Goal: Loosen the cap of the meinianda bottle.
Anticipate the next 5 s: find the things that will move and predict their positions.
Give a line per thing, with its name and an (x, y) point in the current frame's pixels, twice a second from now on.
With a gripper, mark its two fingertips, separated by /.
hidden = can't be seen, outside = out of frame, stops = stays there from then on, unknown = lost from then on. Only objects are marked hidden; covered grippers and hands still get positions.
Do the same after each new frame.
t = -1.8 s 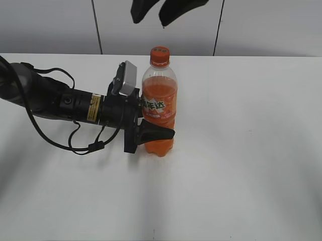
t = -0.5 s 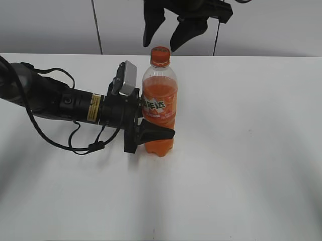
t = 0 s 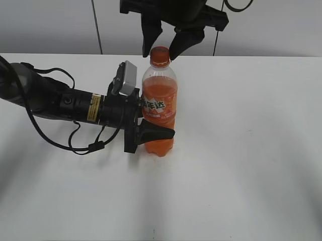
robot's right gripper: (145, 56)/(167, 58) (148, 56)/(165, 58) (148, 58)/(163, 56) (149, 61)/(160, 54) (148, 65)/(153, 55) (150, 67)/(151, 55) (150, 67)/(149, 55) (151, 68)/(150, 55) (152, 68)/(150, 53) (151, 69)/(151, 52) (141, 52)/(144, 35)

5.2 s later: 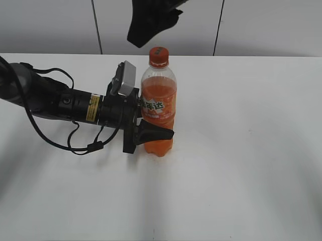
robot's right gripper: (135, 42)/(141, 27) (136, 16)/(158, 16) (146, 28)/(172, 31) (143, 49)/(168, 51) (143, 50)/(168, 52) (145, 59)/(169, 60) (147, 57)/(166, 59) (147, 58)/(164, 59) (147, 61)/(160, 57) (150, 64)/(157, 54) (153, 65)/(153, 53)

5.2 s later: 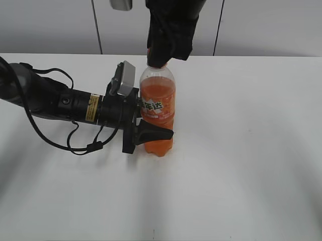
orange bottle cap: (157, 55) (157, 54) (157, 54) (157, 54) (158, 54) (158, 51) (159, 46) (162, 35) (218, 26) (268, 49) (281, 104)
robot's right gripper: (154, 66)/(152, 53) (154, 65)/(151, 52) (154, 65)/(151, 53) (154, 65)/(151, 52) (155, 65)/(152, 52) (155, 64)/(152, 51) (155, 60)/(153, 47) (157, 45)/(157, 32) (191, 26)/(200, 18) (265, 53)/(276, 50) (269, 115)/(281, 113)

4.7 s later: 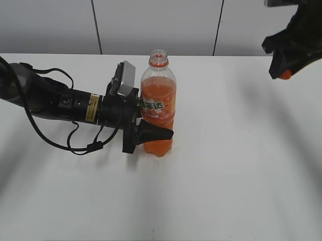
orange bottle cap: (284, 73) (279, 122) (275, 134) (273, 142) (272, 143) stops
robot's left gripper: (174, 119)/(175, 133) (174, 119)/(175, 133) (174, 119)/(175, 133) (174, 119)/(175, 133) (174, 119)/(175, 133) (174, 119)/(175, 133) (174, 119)/(175, 133) (176, 115)/(176, 135) (172, 89)/(173, 109) (171, 59)/(171, 81) outside/(164, 19)
robot's right gripper: (272, 76)/(284, 74) (270, 126)/(282, 125) (266, 136)/(278, 135) (265, 146)/(277, 145) (264, 147)/(277, 145) (258, 144)/(278, 144) (266, 111)/(288, 112) (269, 103)/(292, 104) (272, 106)/(294, 107) (280, 86)/(304, 86) (290, 70)/(315, 70)

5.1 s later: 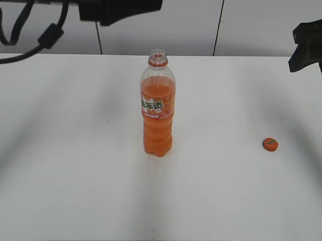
robot's left gripper: outside outside outside/(30, 39) outside/(27, 103) outside outside stops
robot's right gripper: (292, 69)/(317, 70) (294, 75)/(319, 76) (297, 83)/outside (311, 105)/outside outside outside stops

